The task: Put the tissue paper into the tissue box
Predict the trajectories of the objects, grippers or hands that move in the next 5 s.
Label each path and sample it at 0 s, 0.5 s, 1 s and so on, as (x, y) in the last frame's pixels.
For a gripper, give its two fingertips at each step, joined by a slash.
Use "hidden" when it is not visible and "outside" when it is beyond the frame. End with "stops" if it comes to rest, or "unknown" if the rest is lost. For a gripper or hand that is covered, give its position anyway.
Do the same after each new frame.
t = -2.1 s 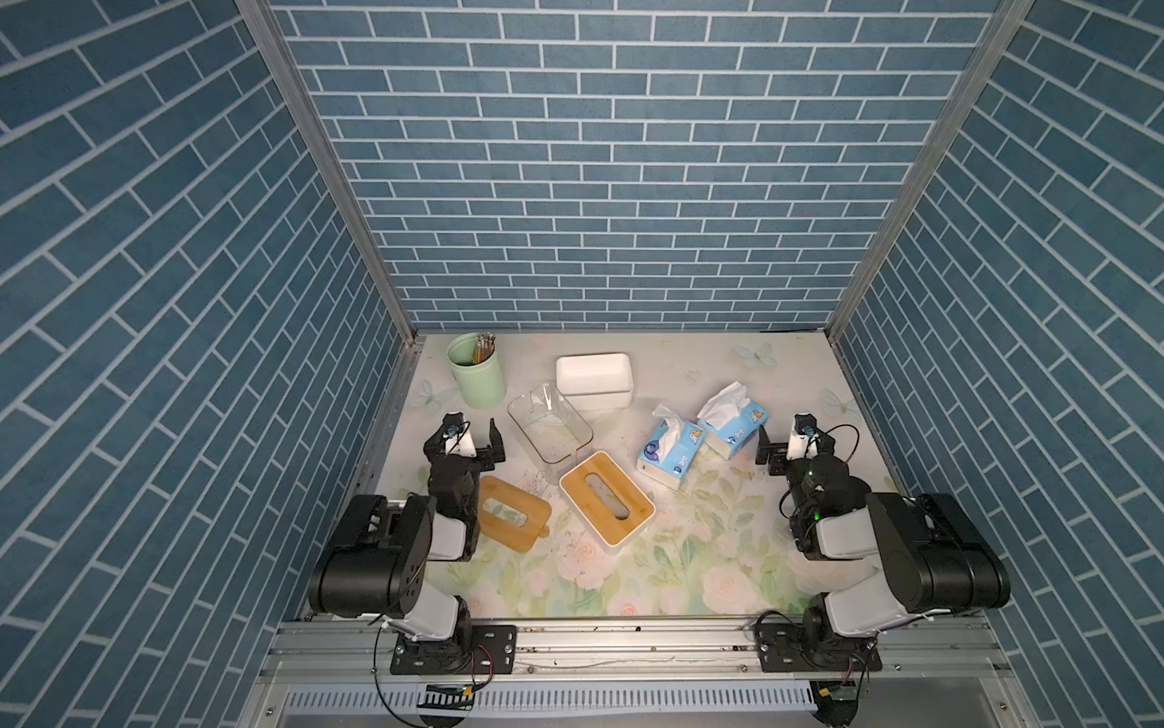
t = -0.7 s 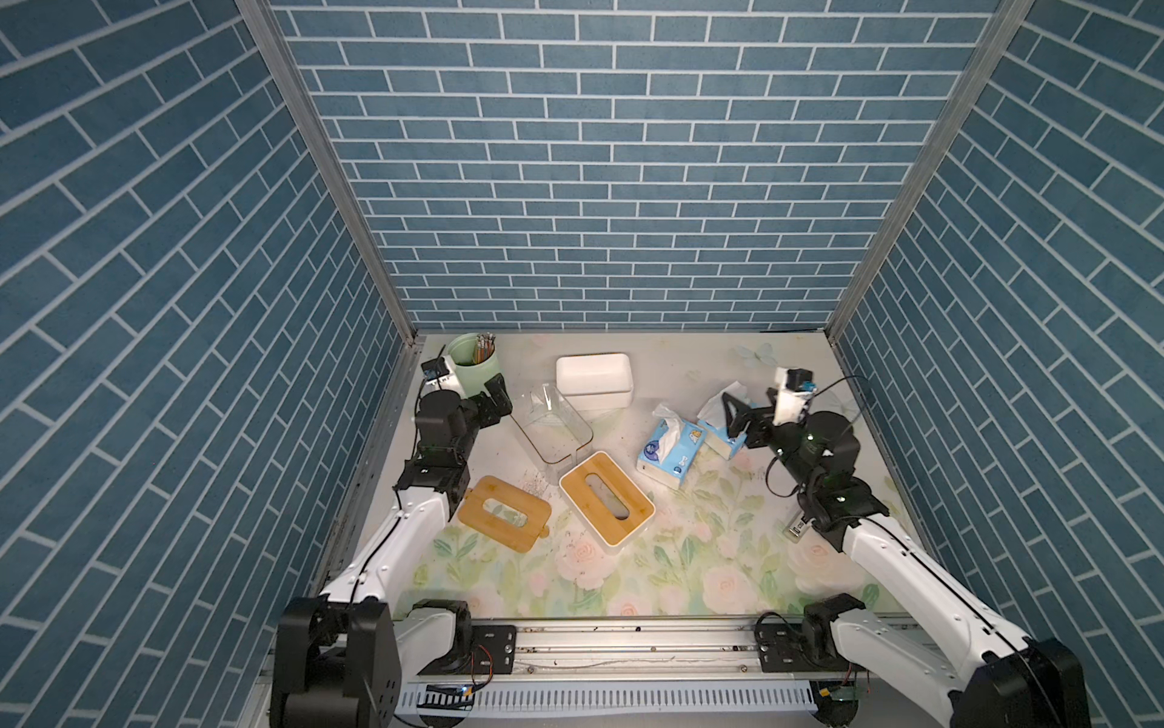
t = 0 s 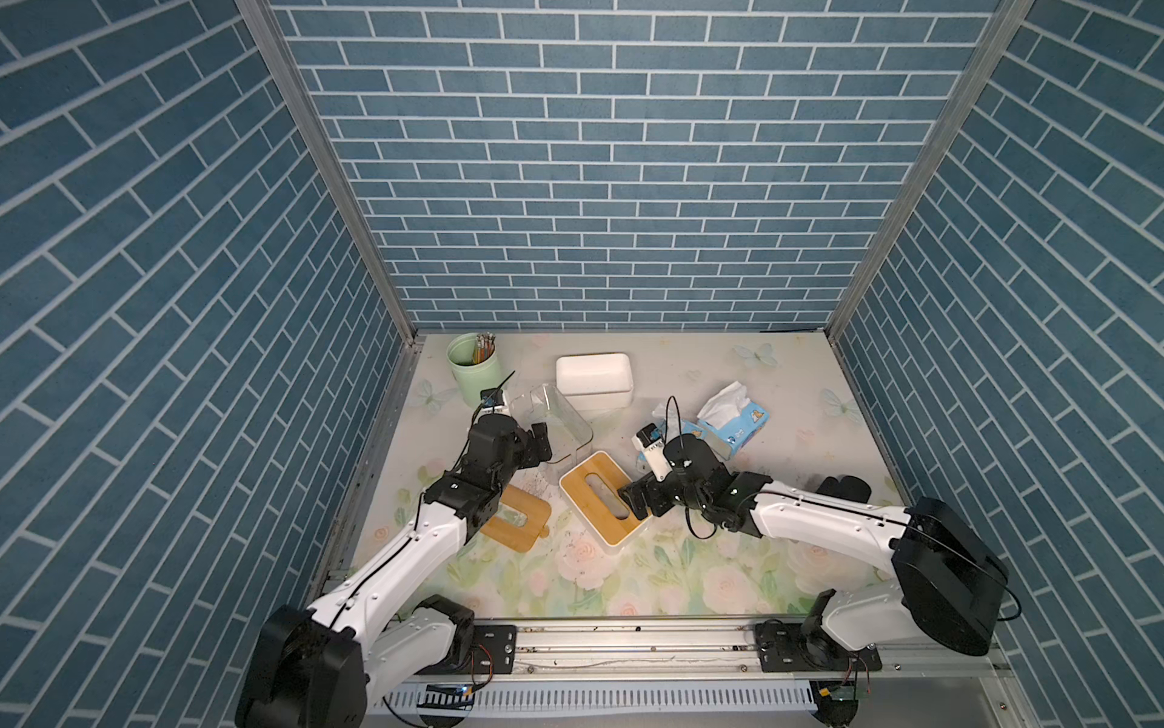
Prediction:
clear plastic tissue box: (553, 426) (577, 417) (583, 419) (588, 421) (603, 422) stops
blue tissue pack: (671, 448) (671, 448) (671, 448) (672, 448) (673, 450) (673, 450) (675, 450) (674, 449) (674, 427) (664, 388) (626, 395)
robot's left gripper: (504, 434)/(545, 427) (561, 441)/(597, 436) (521, 398)/(562, 390) (528, 392)/(563, 384) (566, 417)/(601, 415) (556, 398)/(596, 397) (553, 409)/(596, 409) (551, 409)/(595, 409) (543, 408)/(587, 408) (531, 405)/(577, 402) (516, 403)/(562, 397)
robot's right gripper: (620, 491)/(654, 467) (633, 474)/(670, 454) (636, 454)/(672, 440) (596, 423)/(630, 417) (620, 427)/(653, 419) (670, 444)/(704, 427) (693, 450)/(717, 449) (689, 449)/(696, 451) (702, 439)/(703, 439) (685, 368)/(686, 368) (628, 377)/(628, 376)

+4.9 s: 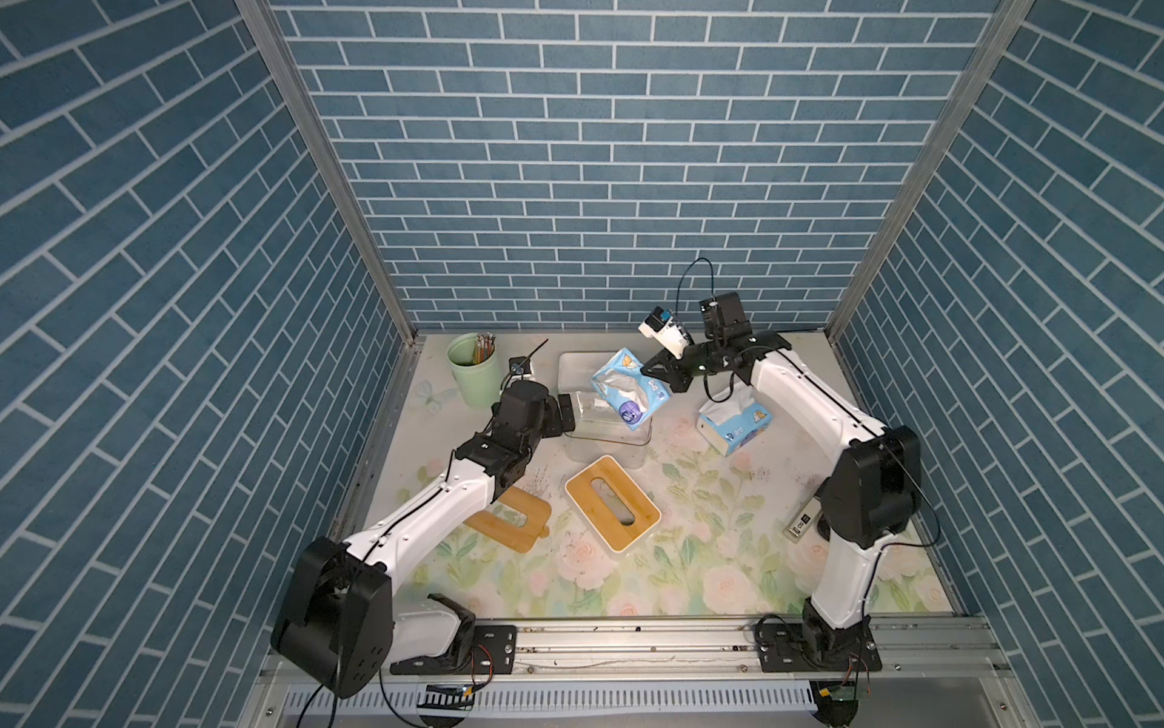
blue tissue pack: (629, 389) (617, 409) (611, 424) (611, 434) (611, 437) (610, 437) (610, 437) (610, 437) (609, 437) (623, 430) (620, 430)
robot's left gripper: (520, 403)/(566, 398) (511, 406)/(557, 399) (511, 407)/(556, 400) (511, 412)/(556, 404) (521, 412)/(565, 405) (526, 412)/(569, 406) (527, 414)/(570, 408) (540, 415)/(580, 410) (559, 420)/(595, 416) (579, 431)/(614, 427) (539, 415)/(582, 411)
robot's right gripper: (641, 371)/(642, 370) (617, 391)/(617, 391) (609, 406)/(609, 405) (611, 418)/(612, 415) (631, 417)/(639, 400) (630, 420)/(650, 393) (630, 421)/(651, 397) (653, 425)/(681, 412) (635, 432)/(653, 430) (650, 401)/(666, 403) (684, 406)/(711, 403)

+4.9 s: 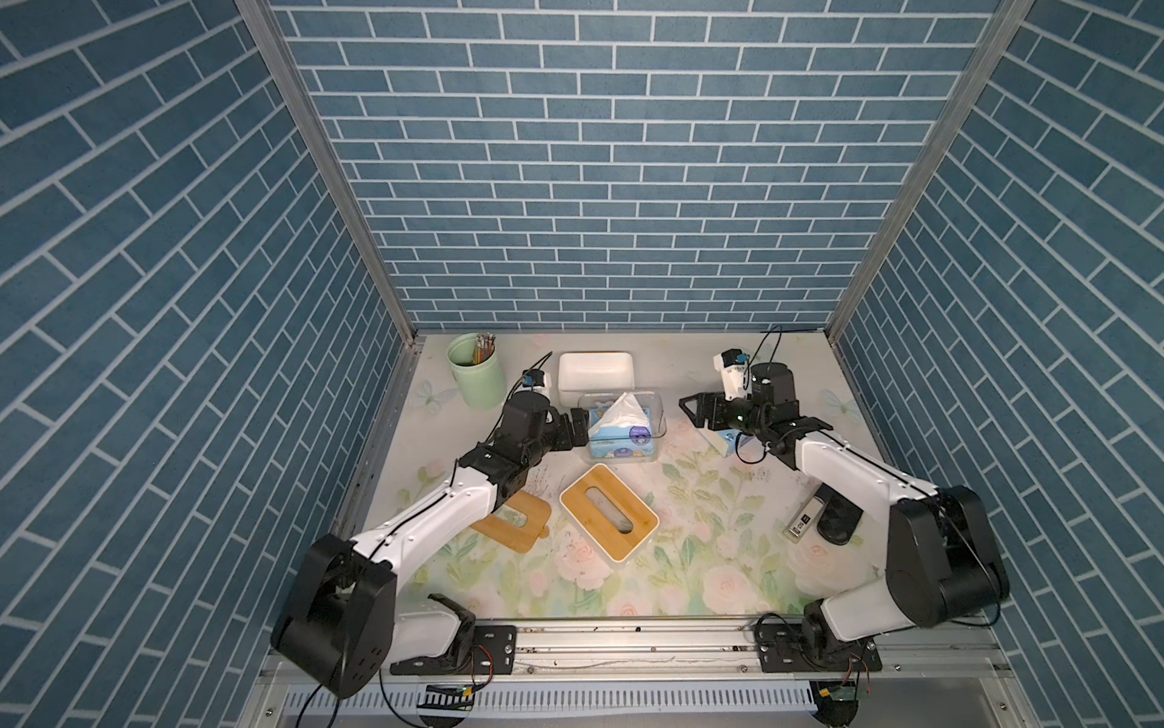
slotted wooden lid: (504, 513) (504, 513) (504, 513) (504, 513) (504, 513) (504, 512) (504, 511) (507, 506) (517, 477) (564, 453) (574, 449)
robot's left gripper: (545, 417)/(587, 414) (510, 420)/(555, 412) (461, 460)/(501, 439) (419, 425)/(455, 393) (408, 412)/(442, 378) (413, 409)/(446, 376) (415, 409)/(448, 376) (426, 404)/(458, 373) (442, 388)/(473, 360) (491, 403)/(520, 386) (552, 427)/(562, 423)
robot's right gripper: (680, 402)/(707, 400) (660, 447)/(687, 435) (595, 495)/(616, 469) (524, 506)/(546, 477) (510, 514)/(531, 486) (508, 507)/(522, 489) (508, 505)/(520, 489) (513, 502)/(525, 488) (518, 469)/(532, 457) (575, 448)/(590, 438) (586, 437)/(601, 428)

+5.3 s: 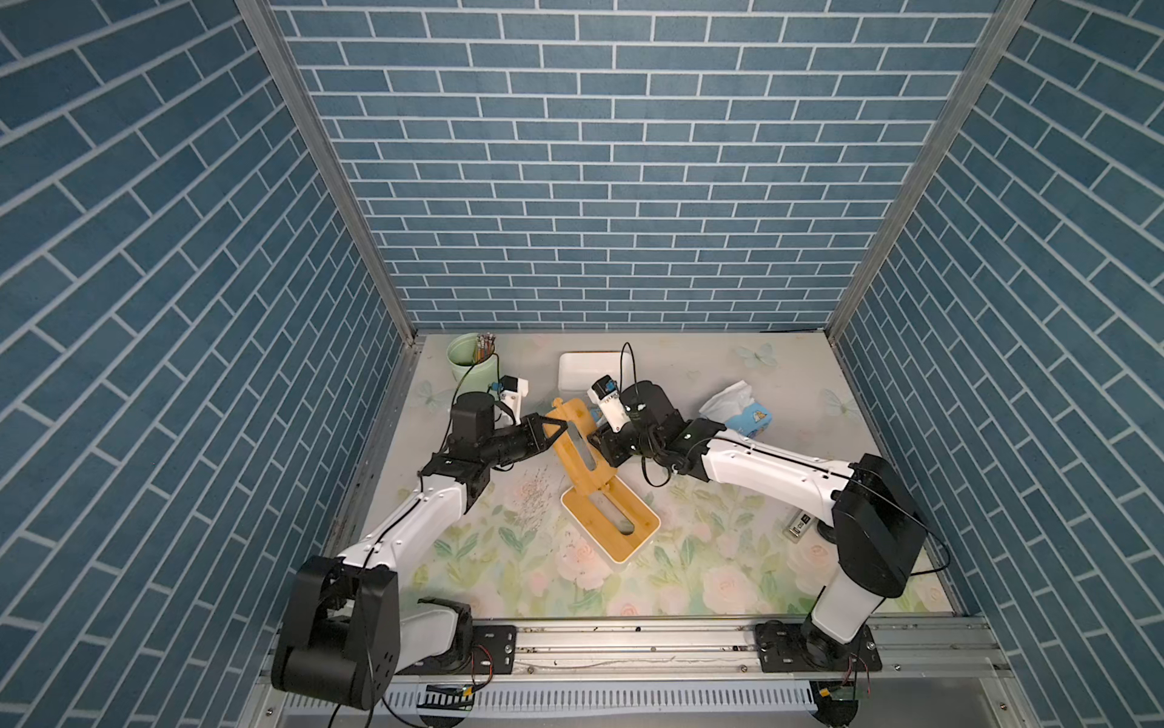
slotted wooden lid: (580, 446) (565, 402) (558, 375) (571, 377) (626, 389) (618, 406) stops
robot's left gripper: (564, 426)/(567, 425) (540, 387)/(542, 386) (529, 371)/(530, 369) (531, 371)/(531, 370) (537, 400)/(560, 387) (537, 414)/(567, 405) (534, 417)/(566, 407) (537, 418)/(570, 409) (546, 412)/(578, 403) stops
robot's right gripper: (589, 437)/(602, 428) (615, 411)/(640, 402) (602, 384)/(607, 385) (605, 377)/(604, 378) (657, 387)/(658, 388) (649, 394)/(649, 395) stops

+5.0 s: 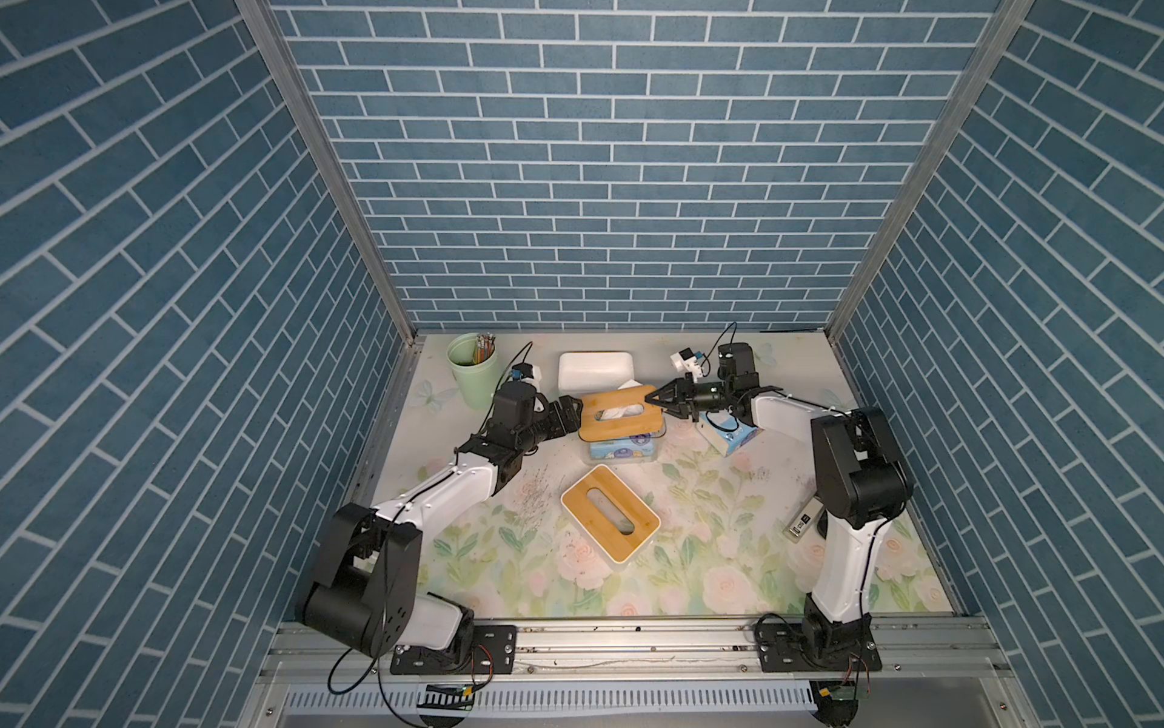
robot's left gripper: (549, 412)/(581, 403) (550, 412)/(582, 404) (568, 415)/(600, 408) (576, 422)/(607, 419) (577, 421)/(602, 419) (582, 424)/(603, 421) (583, 426)/(603, 421) (583, 426)/(602, 422) (583, 426)/(602, 422) stops
robot's right gripper: (645, 399)/(646, 402) (643, 400)/(645, 403) (642, 401)/(644, 404) (640, 399)/(642, 403) (638, 399)/(641, 402) (641, 402)/(645, 406) (651, 395)/(660, 400) (658, 389)/(673, 392) (652, 398)/(663, 401) (646, 410)/(656, 412) (644, 412)/(655, 415)

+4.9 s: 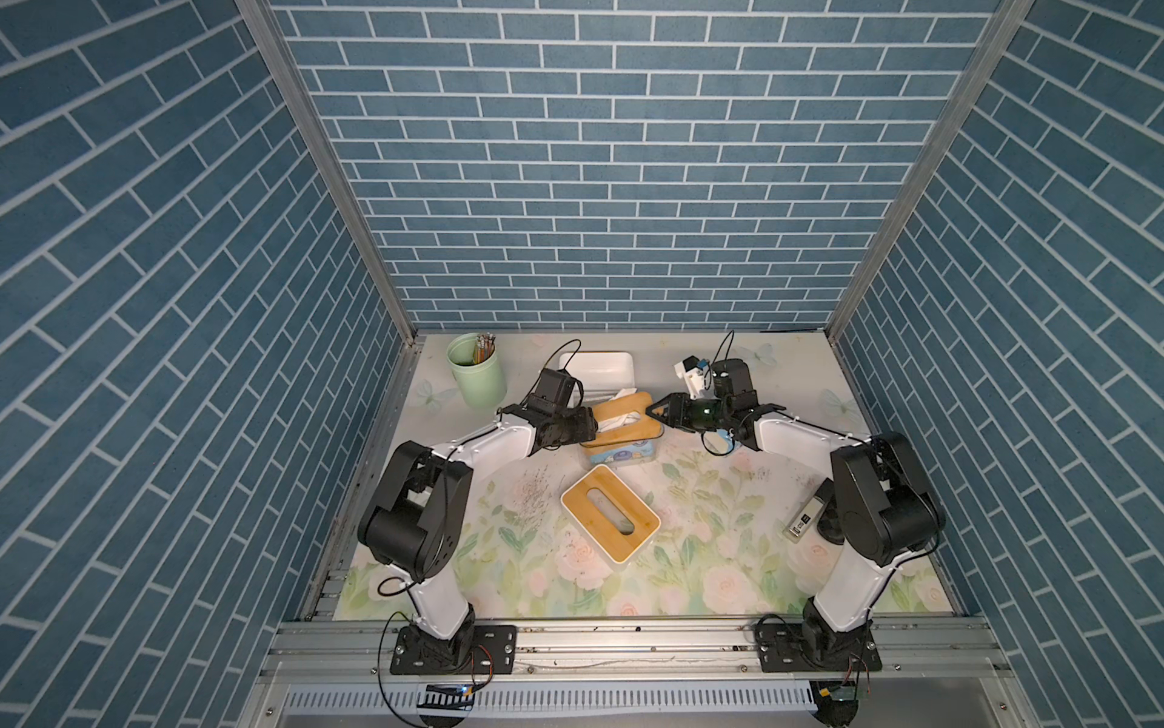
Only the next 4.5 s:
robot's right gripper: (645, 411)/(655, 415) (640, 411)/(650, 416) (639, 411)/(653, 419) (640, 424)/(658, 430) (640, 427)/(656, 428) (634, 435)/(650, 432) (633, 437)/(652, 430) (632, 443)/(648, 434) (643, 417)/(666, 411) (631, 409)/(650, 404)

